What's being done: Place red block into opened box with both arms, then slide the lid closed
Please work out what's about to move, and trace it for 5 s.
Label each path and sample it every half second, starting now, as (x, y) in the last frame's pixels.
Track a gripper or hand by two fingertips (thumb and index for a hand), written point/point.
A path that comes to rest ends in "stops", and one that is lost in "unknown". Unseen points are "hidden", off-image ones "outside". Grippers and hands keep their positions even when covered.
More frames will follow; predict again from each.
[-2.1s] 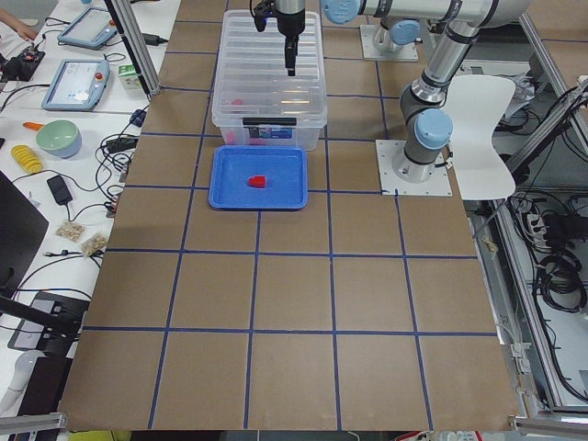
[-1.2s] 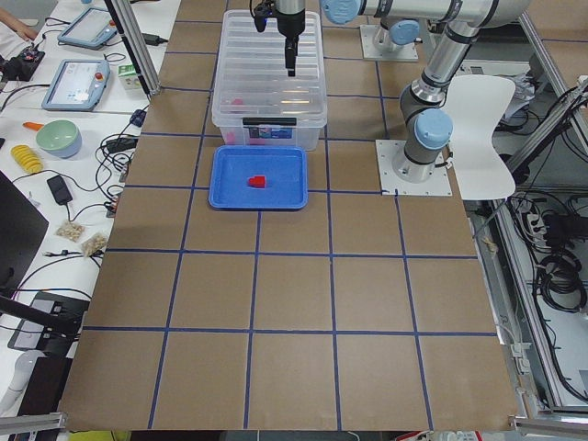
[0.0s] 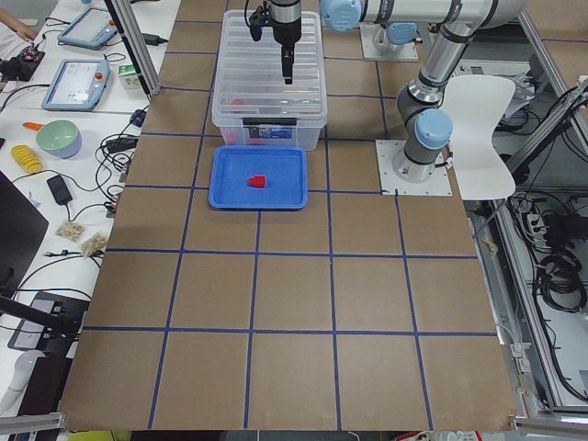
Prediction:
red block: (257, 182) (257, 182) (257, 182) (257, 182) (257, 182) (257, 182) (257, 182) (257, 182) (252, 179) (246, 158) (239, 129)
clear plastic lid: (270, 64) (270, 60) (270, 52) (271, 43) (271, 37) (271, 34) (271, 31) stops
robot's left gripper: (288, 87)/(289, 67) (281, 114)/(282, 92) (265, 143)/(270, 120) (252, 170)/(258, 147) (247, 181)/(252, 160) (251, 186)/(255, 164) (254, 189)/(258, 168) (256, 189)/(258, 175) (251, 185)/(253, 177) (236, 166)/(238, 158) (237, 120)/(239, 112)
robot's right gripper: (272, 18)/(272, 6) (270, 16)/(270, 3) (270, 9)/outside (270, 2)/outside outside outside outside outside outside outside outside

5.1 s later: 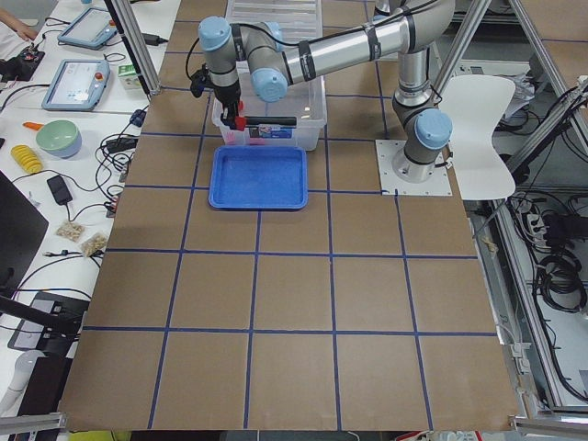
red block: (238, 123) (250, 103) (256, 103) (258, 115) (258, 124) (257, 132) (256, 139) stops
human hand: (36, 35)/(33, 40) (36, 35)/(33, 40) (36, 35)/(33, 40) (36, 35)/(33, 40) (36, 32)/(36, 36) (37, 29)/(39, 32) (38, 26)/(41, 28) stops
robot's left gripper: (240, 111)/(242, 104) (250, 97)/(251, 89) (254, 111)/(255, 104) (257, 121)/(258, 114) (259, 126)/(260, 120) (263, 128)/(264, 122) (266, 129)/(266, 122) (263, 131)/(264, 115) (259, 121)/(261, 103) (259, 102)/(261, 83) (261, 94)/(264, 75)

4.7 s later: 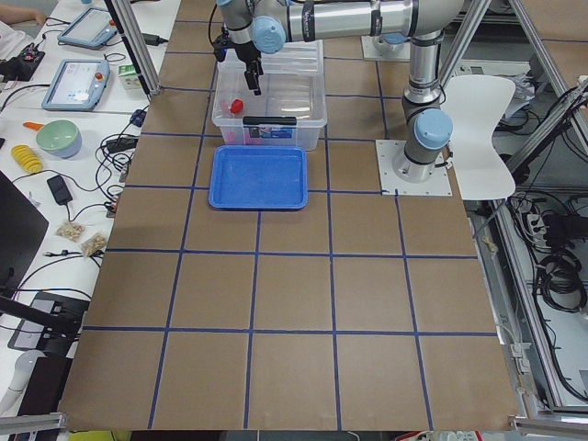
clear plastic lid: (271, 27) (271, 27) (271, 27) (271, 29) (271, 31) (271, 36) (271, 47) (270, 58) (270, 63) stops
robot's left gripper: (259, 95)/(261, 77) (266, 92)/(269, 73) (277, 77)/(279, 57) (280, 76)/(282, 55) (281, 77)/(284, 58) stops
robot's right gripper: outside outside outside outside outside outside (279, 2)/outside (278, 11)/outside (278, 12)/(276, 1) outside outside

